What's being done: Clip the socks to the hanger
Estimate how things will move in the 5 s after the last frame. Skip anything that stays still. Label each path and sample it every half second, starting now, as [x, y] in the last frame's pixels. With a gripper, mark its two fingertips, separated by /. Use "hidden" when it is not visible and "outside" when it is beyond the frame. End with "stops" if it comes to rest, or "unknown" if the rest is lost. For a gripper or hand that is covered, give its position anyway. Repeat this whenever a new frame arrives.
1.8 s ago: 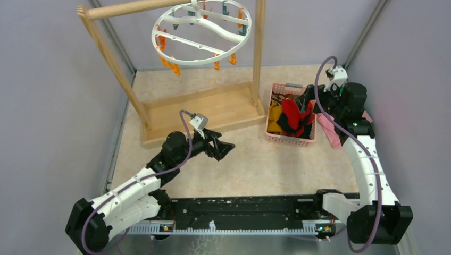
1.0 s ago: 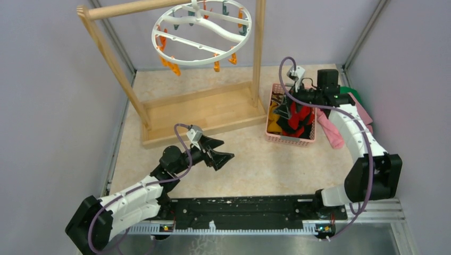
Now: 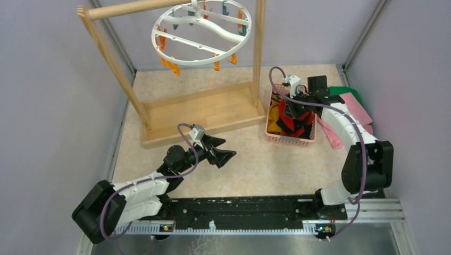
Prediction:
red sock: [289, 114] [277, 123] [264, 133] [255, 140] [254, 141] [253, 142] [253, 143] [252, 144] [251, 145] stops
robot's left gripper: [226, 141]/[236, 151] [227, 141]/[237, 152] [233, 139]/[239, 148] [230, 141]/[233, 138] [231, 145]/[233, 135] [237, 149]/[238, 137] [244, 147]/[244, 142] [247, 144]/[247, 144] [241, 144]/[241, 144] [238, 153]/[238, 153] [238, 157]/[238, 157]
robot's right gripper: [283, 114]/[285, 113] [291, 104]/[291, 103] [275, 102]/[275, 102] [255, 132]/[255, 132] [253, 138]/[253, 138] [249, 142]/[249, 142] [247, 146]/[247, 146] [248, 146]/[248, 146] [251, 157]/[248, 147] [254, 150]/[250, 135] [253, 156]/[249, 145]

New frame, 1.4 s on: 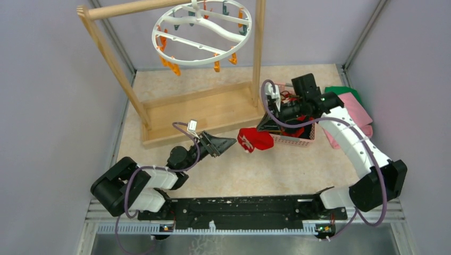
red sock: [255, 139] [254, 141] [254, 142] [253, 143] [252, 144] [251, 145] [251, 146] [250, 147] [249, 148] stops
robot's left gripper: [232, 140]/[236, 139] [231, 144]/[233, 136] [235, 147]/[237, 135] [242, 148]/[243, 142] [246, 144]/[246, 143] [243, 144]/[243, 144] [240, 149]/[240, 149] [238, 156]/[238, 156] [238, 158]/[238, 158] [228, 141]/[234, 162] [239, 144]/[245, 157]
robot's right gripper: [257, 129]/[256, 128] [253, 137]/[253, 137] [250, 141]/[250, 141] [247, 145]/[247, 145] [248, 146]/[248, 145] [250, 155]/[248, 149] [254, 149]/[251, 135] [255, 156]/[249, 142] [250, 152]/[250, 151] [253, 145]/[253, 145] [249, 146]/[249, 145]

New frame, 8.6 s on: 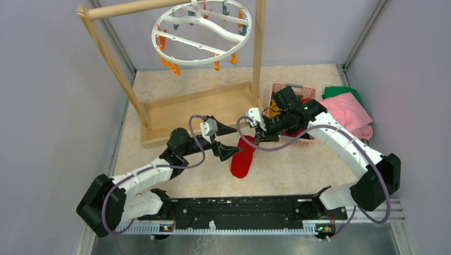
red sock: [242, 157] [243, 153] [244, 148] [244, 144] [245, 139] [245, 135] [246, 130] [247, 126] [247, 121] stops
robot's left gripper: [237, 131]/[243, 148] [246, 137]/[247, 144] [242, 143]/[242, 143] [234, 141]/[234, 141] [235, 141]/[235, 141] [234, 139]/[234, 140] [218, 122]/[228, 141] [229, 120]/[236, 137] [238, 117]/[243, 129] [241, 110]/[245, 119] [241, 106]/[244, 115]
robot's right gripper: [253, 142]/[253, 142] [253, 143]/[253, 142] [254, 143]/[253, 134] [253, 148]/[248, 136] [244, 148]/[240, 142] [241, 143]/[241, 143] [250, 127]/[250, 126] [253, 117]/[253, 116] [250, 114]/[250, 113] [249, 110]/[249, 109] [247, 109]/[247, 108]

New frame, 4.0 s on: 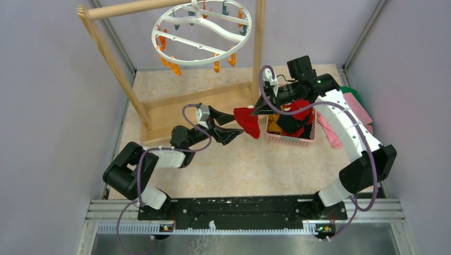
red sock: [247, 121] [246, 121] [245, 121] [244, 121] [242, 121] [241, 121] [240, 121] [238, 119] stops
robot's left gripper: [238, 117]/[243, 129] [241, 110]/[245, 119] [241, 106]/[244, 115] [241, 104]/[243, 111] [240, 103]/[242, 109] [241, 106]/[241, 106] [237, 109]/[237, 109] [234, 107]/[234, 107] stops
robot's right gripper: [250, 114]/[250, 113] [249, 110]/[249, 109] [247, 109]/[247, 108] [247, 107]/[247, 107] [247, 107]/[247, 107] [247, 109]/[246, 102] [251, 98]/[251, 76] [245, 88]/[248, 68] [234, 68]/[241, 49] [227, 66]/[235, 48] [225, 63]/[233, 47]

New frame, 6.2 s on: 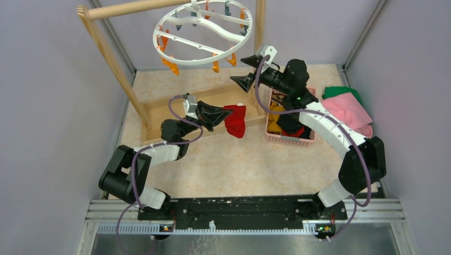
robot's right gripper: [230, 77]/[239, 61] [229, 73]/[240, 56] [222, 66]/[234, 52] [222, 61]/[231, 49] [219, 60]/[228, 50] [220, 57]/[229, 47] [220, 56]/[230, 45] [220, 56]/[230, 45] [223, 53]/[228, 48] [220, 58]/[224, 52] [220, 60]/[224, 55]

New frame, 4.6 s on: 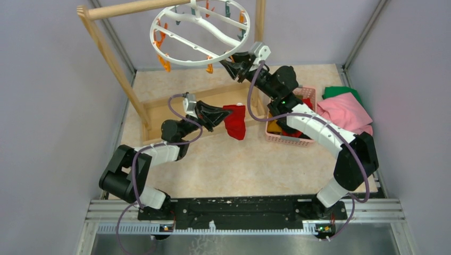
robot's right gripper: [219, 58]/[224, 53] [219, 62]/[224, 54] [218, 65]/[228, 51] [223, 68]/[237, 50] [226, 65]/[239, 49] [228, 63]/[241, 48] [231, 66]/[245, 51] [235, 63]/[249, 48] [238, 61]/[250, 49] [236, 53]/[247, 40] [234, 51]/[245, 39]

